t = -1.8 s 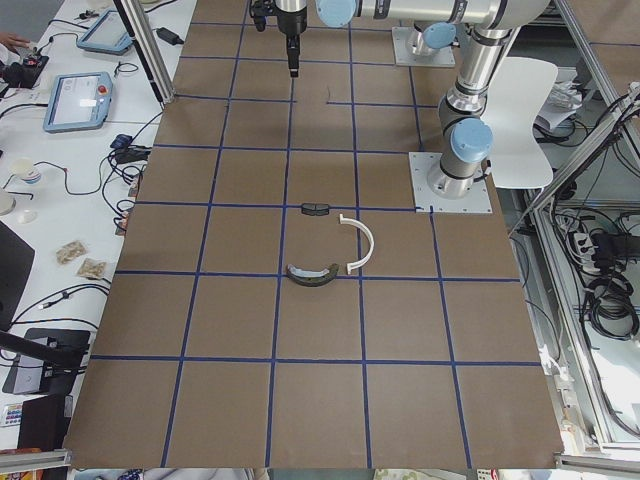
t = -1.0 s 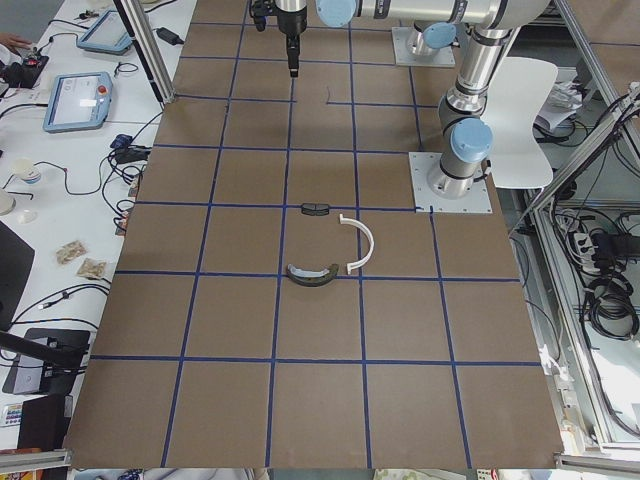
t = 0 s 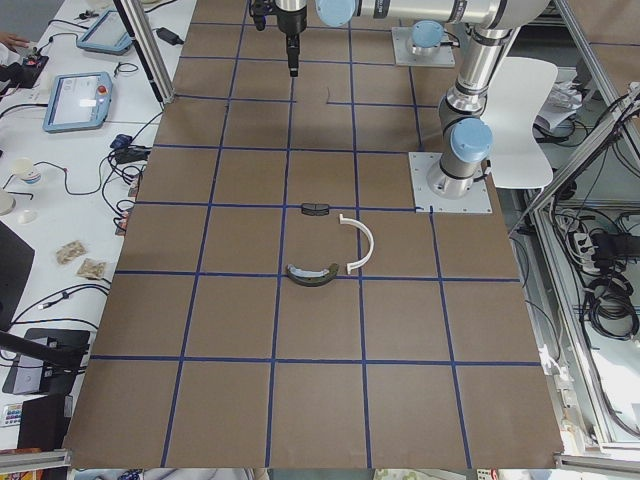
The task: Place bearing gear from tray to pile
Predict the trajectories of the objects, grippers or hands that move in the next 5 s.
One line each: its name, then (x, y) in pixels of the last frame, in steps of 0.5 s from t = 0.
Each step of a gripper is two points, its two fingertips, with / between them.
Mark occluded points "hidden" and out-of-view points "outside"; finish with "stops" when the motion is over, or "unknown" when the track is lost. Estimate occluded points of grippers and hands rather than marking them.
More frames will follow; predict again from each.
robot's right gripper: outside outside outside outside outside outside outside outside outside outside (297, 8)/(296, 5)

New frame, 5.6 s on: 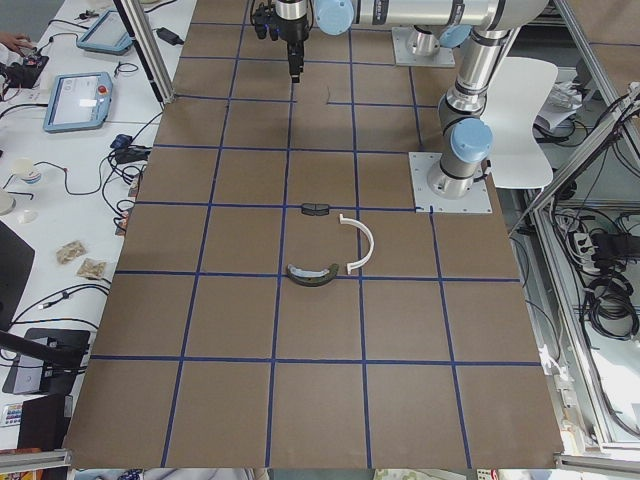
small black bearing gear: hidden (302, 97) (303, 102) (303, 104) (303, 104) (303, 105) (303, 106) (302, 103) (301, 100) (299, 112) (296, 139)
robot's left gripper: (296, 83)/(296, 62) (295, 100)/(295, 79) (297, 112)/(296, 92) (299, 100)/(296, 81) (304, 97)/(302, 81) (305, 106)/(305, 90) (304, 111)/(305, 95) (305, 109)/(305, 100) (303, 103)/(303, 98) (298, 103)/(298, 99) (294, 140)/(295, 135)
robot's right gripper: (303, 78)/(303, 74) (304, 100)/(304, 96) (301, 94)/(298, 85) (286, 28)/(281, 16) outside outside outside outside outside outside outside

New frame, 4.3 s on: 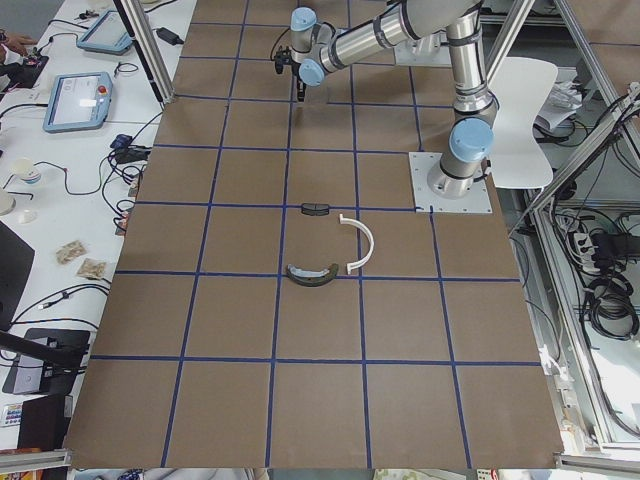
small black bearing gear: (301, 99) (297, 126) (295, 153) (303, 188) (312, 223) (314, 230) stops
small black bearing gear: hidden hidden hidden hidden (288, 59) hidden hidden (296, 109) hidden hidden hidden
robot's left gripper: (300, 98)/(301, 93) (296, 120)/(296, 115) (299, 163)/(300, 158) (318, 207)/(319, 201) (318, 226)/(319, 220) (305, 235)/(308, 222) (276, 205)/(283, 187) (273, 161)/(278, 144) (292, 136)/(294, 119) (299, 114)/(298, 99) (293, 104)/(293, 91)
robot's right gripper: outside outside outside outside (290, 53)/(290, 50) (297, 91)/(296, 87) (296, 105)/(295, 100) (289, 99)/(286, 85) (288, 43)/(287, 29) outside outside

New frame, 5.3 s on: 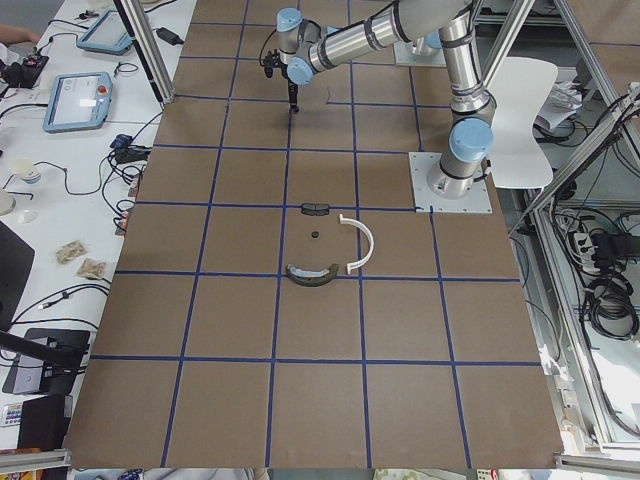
small black bearing gear: (296, 109) (296, 109) (296, 109) (296, 109) (296, 109) (292, 136) (287, 166) (290, 198) (304, 232) (308, 236) (312, 240)
robot's left gripper: (295, 108)/(295, 95) (296, 110)/(296, 98) (297, 112)/(297, 100) (298, 113)/(298, 104) (298, 111)/(298, 108) (293, 109)/(293, 105) (283, 144)/(284, 139) (298, 210)/(300, 204) (316, 246)/(317, 240) stops

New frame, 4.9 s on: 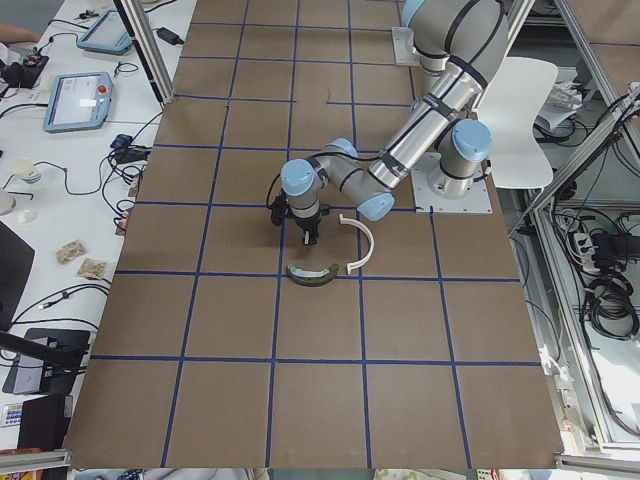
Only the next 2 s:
robot's left gripper: (314, 243)/(315, 236) (312, 243)/(313, 234) (300, 234)/(305, 212) (299, 184)/(304, 163) (304, 108)/(308, 88)

